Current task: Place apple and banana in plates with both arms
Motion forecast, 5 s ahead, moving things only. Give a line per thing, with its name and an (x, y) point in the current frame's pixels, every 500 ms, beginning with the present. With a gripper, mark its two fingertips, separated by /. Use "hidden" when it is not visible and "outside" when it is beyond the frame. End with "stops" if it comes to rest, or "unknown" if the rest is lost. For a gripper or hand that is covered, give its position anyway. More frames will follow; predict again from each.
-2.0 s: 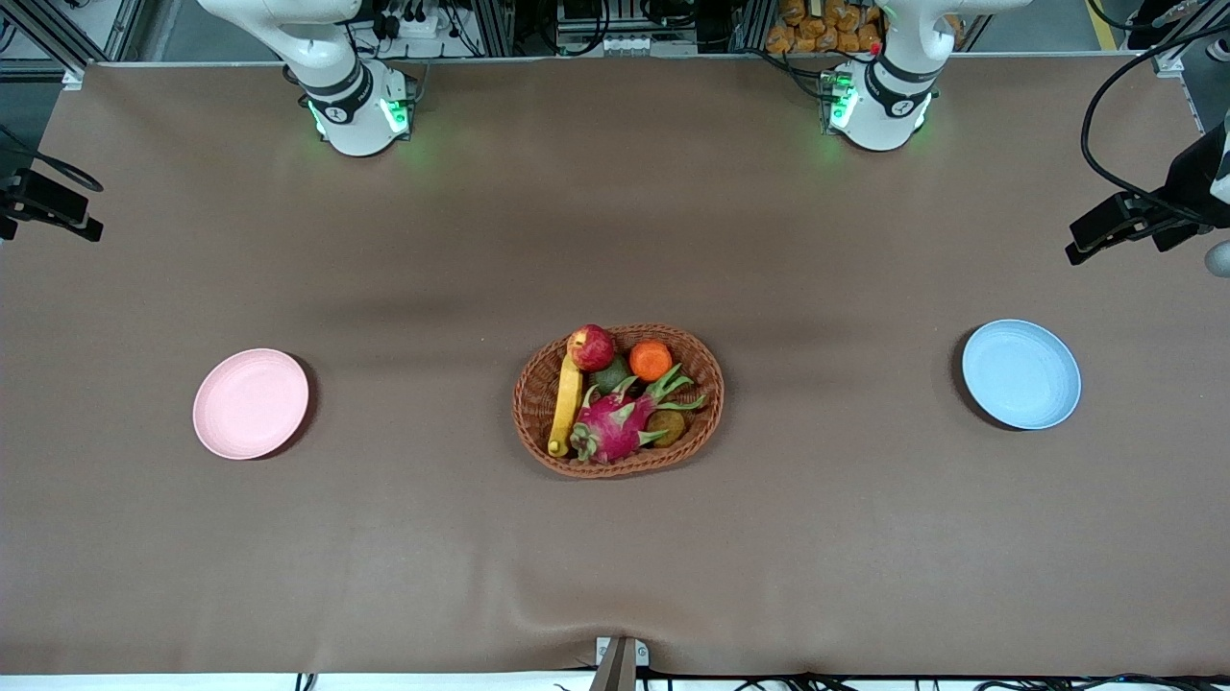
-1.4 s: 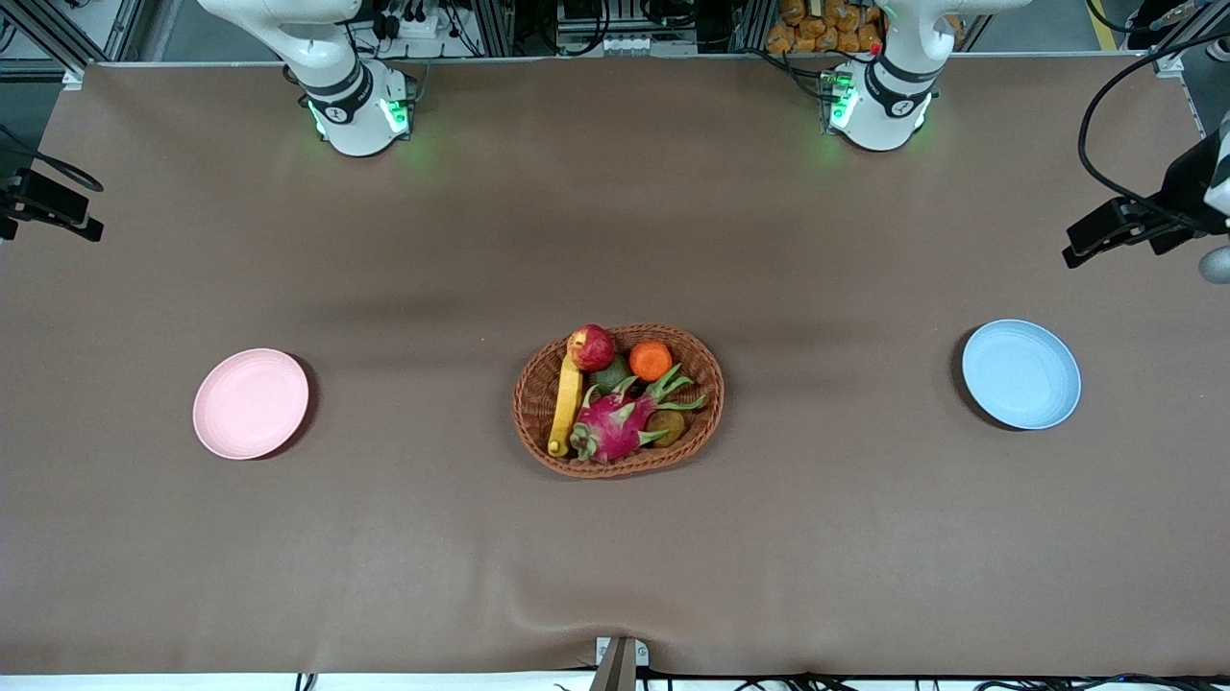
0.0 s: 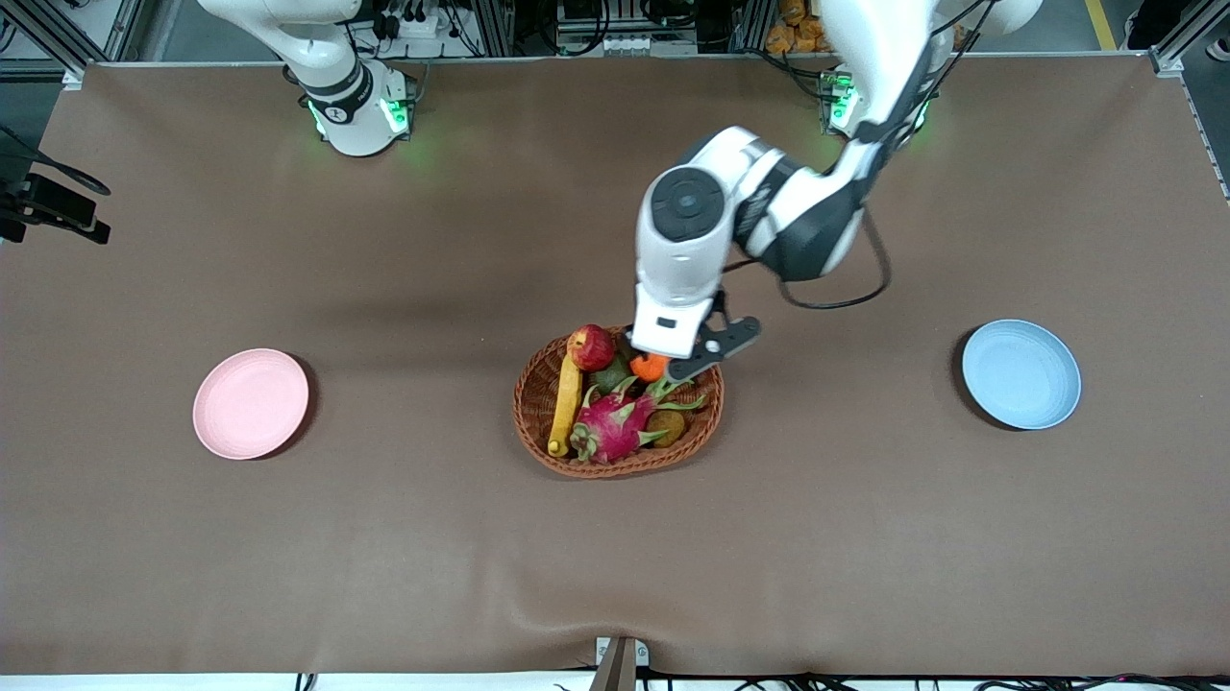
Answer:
red apple: (592, 347) (592, 347) (592, 347) (592, 347) (595, 351) (638, 358) (799, 354) (972, 347) (1037, 344) (1030, 354) (1023, 364)
robot's left gripper: (644, 355)/(696, 325) (602, 368)/(640, 330) (586, 374)/(618, 334) (578, 371)/(609, 332) (579, 368)/(604, 337) (607, 376)/(637, 343) (786, 378)/(825, 341) (953, 373)/(995, 337) (1057, 369)/(1097, 339) (1017, 382)/(1046, 356) (1004, 381)/(1031, 357)
robot's right gripper: (26, 235)/(104, 236) (33, 236)/(110, 237) (36, 237)/(113, 238) (36, 237)/(113, 238) (36, 237)/(113, 238) (67, 246)/(138, 244) (194, 322)/(257, 311) (313, 376)/(373, 371) (423, 415)/(479, 420) (475, 446)/(530, 451) (512, 447)/(566, 449)

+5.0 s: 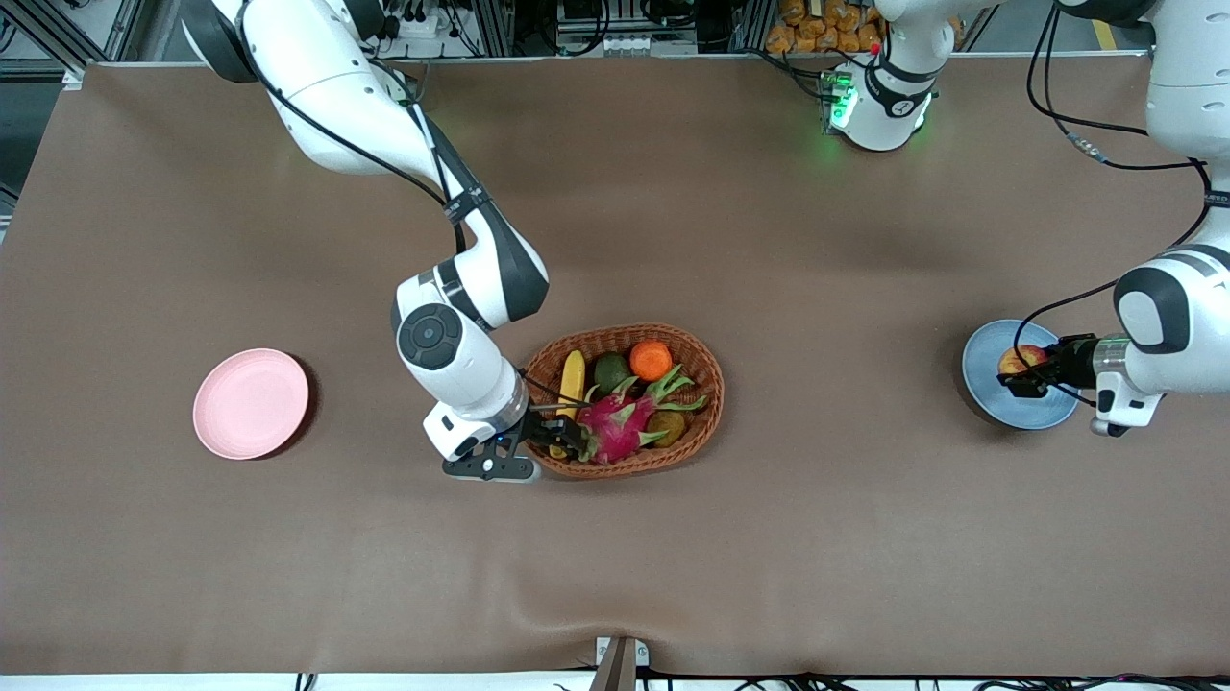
yellow banana: (569, 401) (569, 401) (569, 401) (569, 401) (561, 406) (475, 391) (316, 382) (234, 376) (242, 391) (259, 401) (265, 403)
robot's left gripper: (1006, 380)/(1032, 356) (1017, 383)/(1053, 355) (1102, 360)/(1151, 335) (1105, 321)/(1178, 306) (1116, 302)/(1194, 287) (1080, 246)/(1163, 236) (1076, 215)/(1159, 202) (1093, 204)/(1178, 186) (1086, 203)/(1172, 187) (1058, 212)/(1143, 198) (1044, 221)/(1128, 208)
robot's right gripper: (513, 447)/(567, 448) (530, 448)/(564, 449) (537, 447)/(569, 448) (550, 448)/(560, 448) (545, 457)/(556, 457) (454, 434)/(467, 434) (267, 439)/(280, 440) (188, 428)/(200, 427) (212, 443)/(223, 442) (219, 453)/(253, 451) (205, 431)/(264, 426)

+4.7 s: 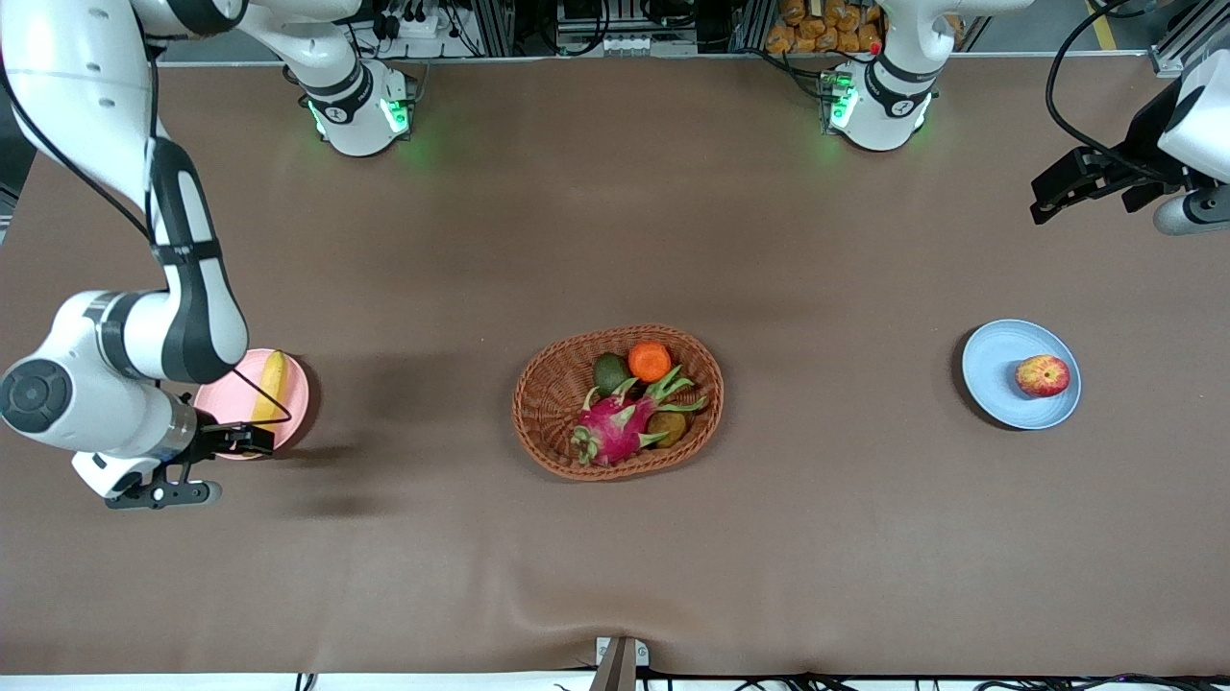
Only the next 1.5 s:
robot's left gripper: (1038, 217)/(1122, 205) (1051, 224)/(1135, 210) (1075, 227)/(1158, 210) (1085, 228)/(1167, 210)
robot's right gripper: (212, 452)/(265, 448) (208, 405)/(270, 398) (132, 342)/(201, 338) (89, 279)/(163, 285)

